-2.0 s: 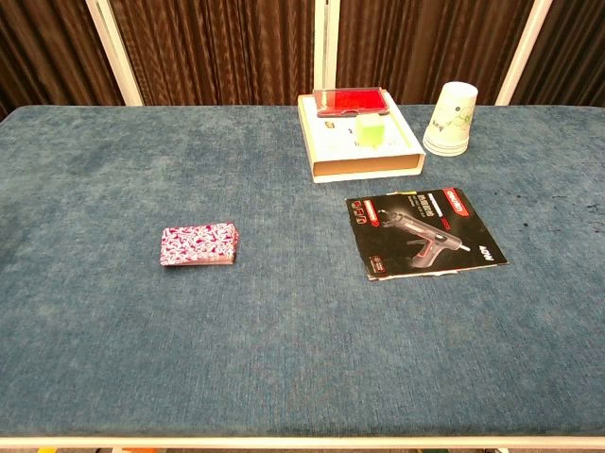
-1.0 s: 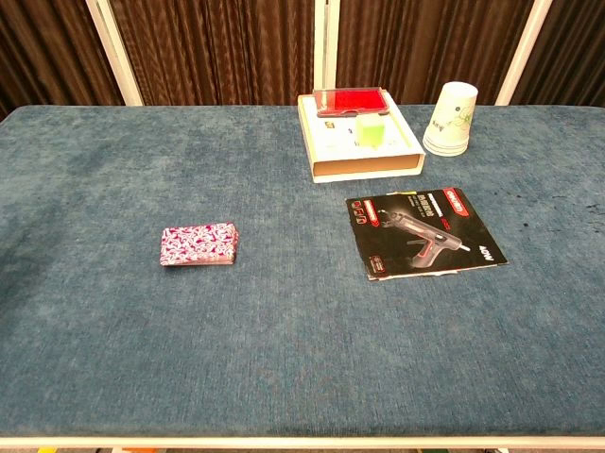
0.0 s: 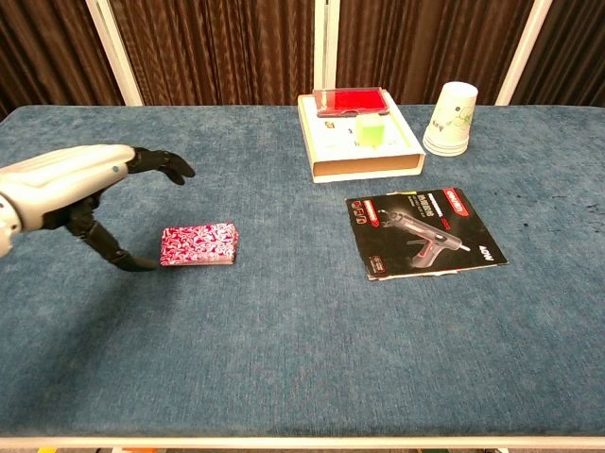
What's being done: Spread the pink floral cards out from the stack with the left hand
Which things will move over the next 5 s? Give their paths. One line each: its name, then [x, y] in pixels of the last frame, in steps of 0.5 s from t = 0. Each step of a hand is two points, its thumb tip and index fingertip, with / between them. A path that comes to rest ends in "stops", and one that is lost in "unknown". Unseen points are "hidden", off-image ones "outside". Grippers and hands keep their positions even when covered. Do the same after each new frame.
white robot hand with black fingers: [155, 266]/[193, 175] [181, 269]/[214, 188] [181, 267]/[209, 198] [181, 274]/[207, 208] [179, 273]/[204, 213] [179, 273]/[200, 218] [184, 270]/[203, 220] [186, 267]/[202, 220] [187, 265]/[202, 220] [186, 264]/[197, 220] [186, 263]/[196, 220]

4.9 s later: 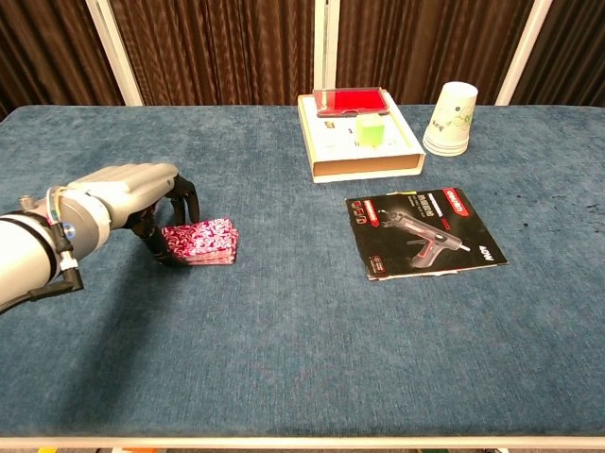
pink floral card packet: [197, 239] [201, 234] [201, 233] [199, 235] [197, 233] [189, 219] [144, 186] [114, 185] [116, 197] [120, 205] [122, 207]
white robot hand with black fingers: [185, 263]/[196, 221] [190, 258]/[199, 216] [191, 257]/[199, 214] [189, 259]/[197, 217] [187, 257]/[195, 215] [178, 242]/[185, 201] [135, 207]/[140, 169] [106, 206]/[109, 169] [104, 216]/[110, 174] [105, 216]/[114, 162] [137, 234]/[156, 172]

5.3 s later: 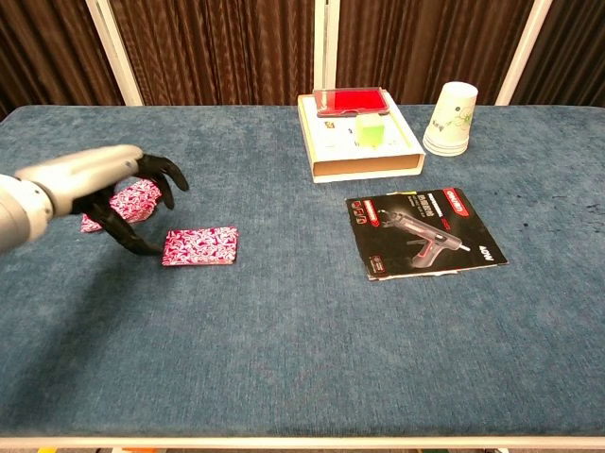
pink floral card packet: [200, 246] [200, 246] [200, 246] [200, 246] [201, 244] [201, 242] [201, 238] [201, 227] [207, 206] [223, 186] [231, 188]
white robot hand with black fingers: [161, 251]/[186, 189] [199, 267]/[219, 205] [197, 266]/[213, 210] [199, 270]/[212, 217] [199, 266]/[209, 219] [198, 261]/[205, 220] [198, 257]/[203, 219] [199, 245]/[202, 209] [206, 223]/[208, 188] [223, 202]/[225, 167] [231, 202]/[236, 157]

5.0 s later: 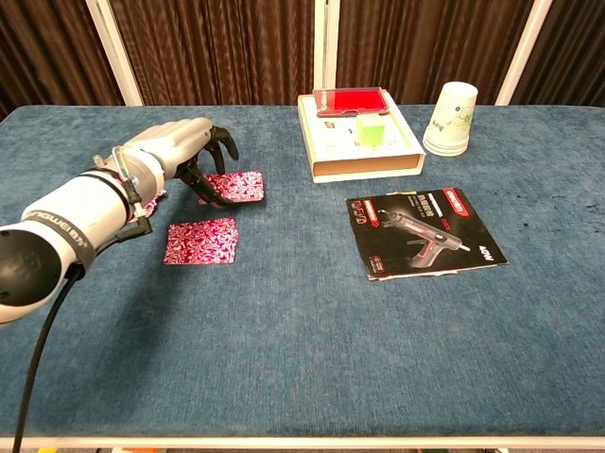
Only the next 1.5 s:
white robot hand with black fingers: [232, 203]/[236, 159] [217, 192]/[226, 136] [98, 187]/[115, 119] outside

